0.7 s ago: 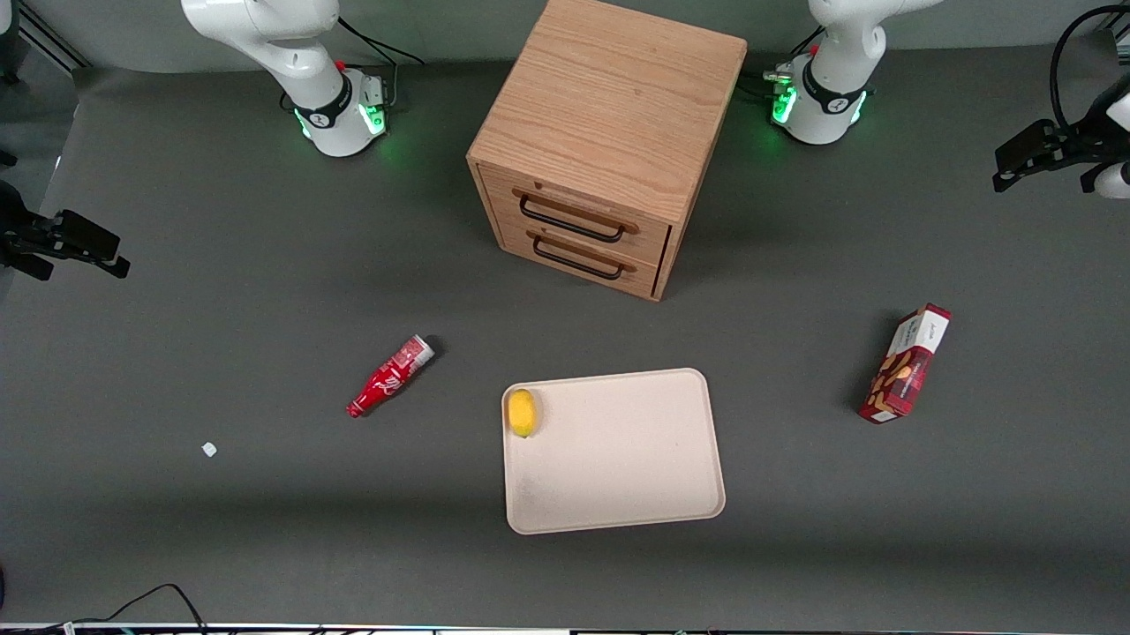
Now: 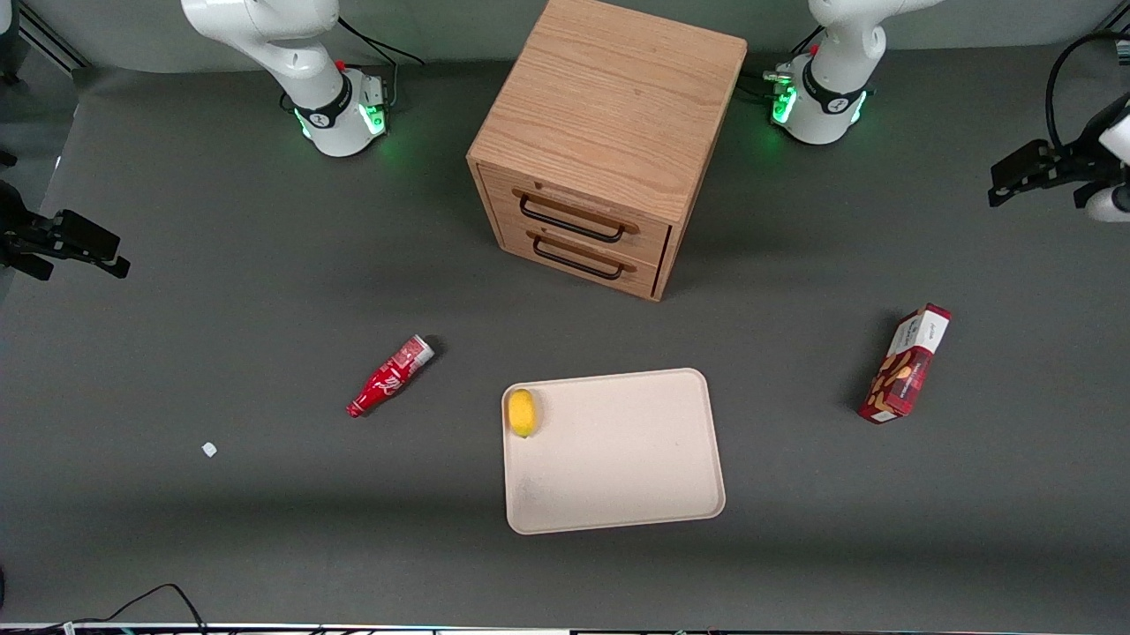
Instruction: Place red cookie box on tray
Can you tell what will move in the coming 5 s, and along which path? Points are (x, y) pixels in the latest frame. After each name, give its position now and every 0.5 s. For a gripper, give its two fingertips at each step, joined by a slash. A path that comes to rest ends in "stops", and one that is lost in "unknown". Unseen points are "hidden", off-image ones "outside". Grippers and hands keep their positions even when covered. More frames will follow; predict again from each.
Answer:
red cookie box: (906, 363) (906, 363) (906, 363) (906, 363) (906, 363) (911, 363) (931, 360) (951, 357) (897, 376) (773, 419) (712, 434)
gripper: (992, 202)/(1072, 203) (975, 278)/(1048, 292) (931, 339)/(989, 359) (896, 350)/(948, 369) (889, 355)/(938, 374) (893, 361)/(912, 368) (899, 364)/(909, 368) (945, 358)/(956, 361) (900, 375)/(912, 376) (759, 423)/(770, 422) (696, 437)/(706, 436)

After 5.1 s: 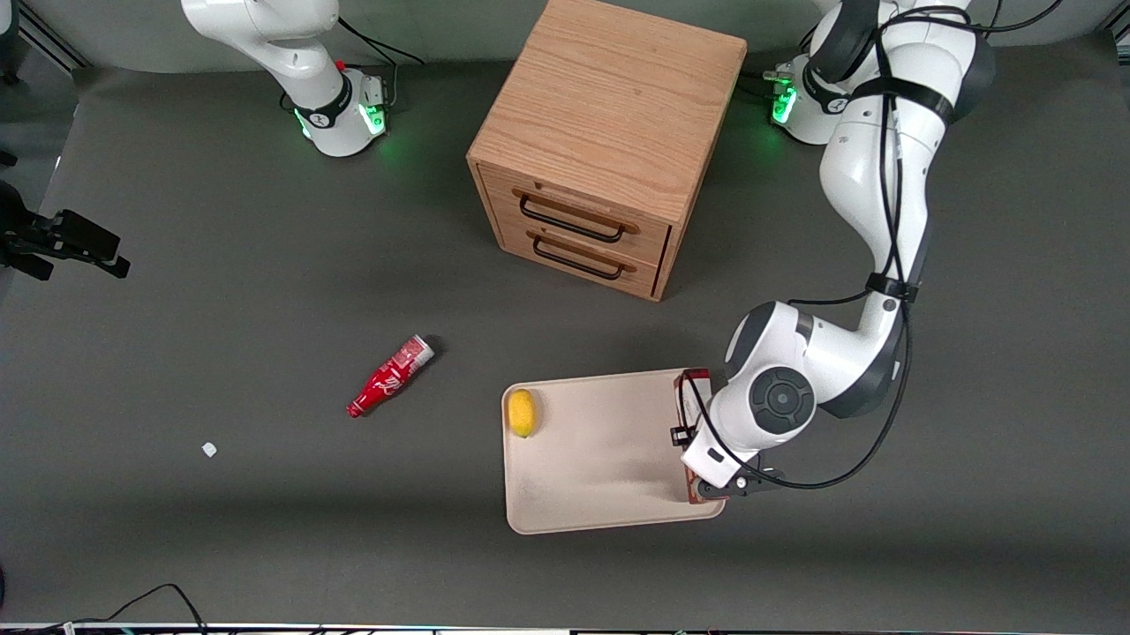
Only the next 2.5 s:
gripper: (695, 439)/(704, 438) (699, 438)/(708, 437) (680, 451)/(718, 445) (759, 453)/(813, 439) (917, 354)/(979, 338) (973, 268)/(1044, 260)

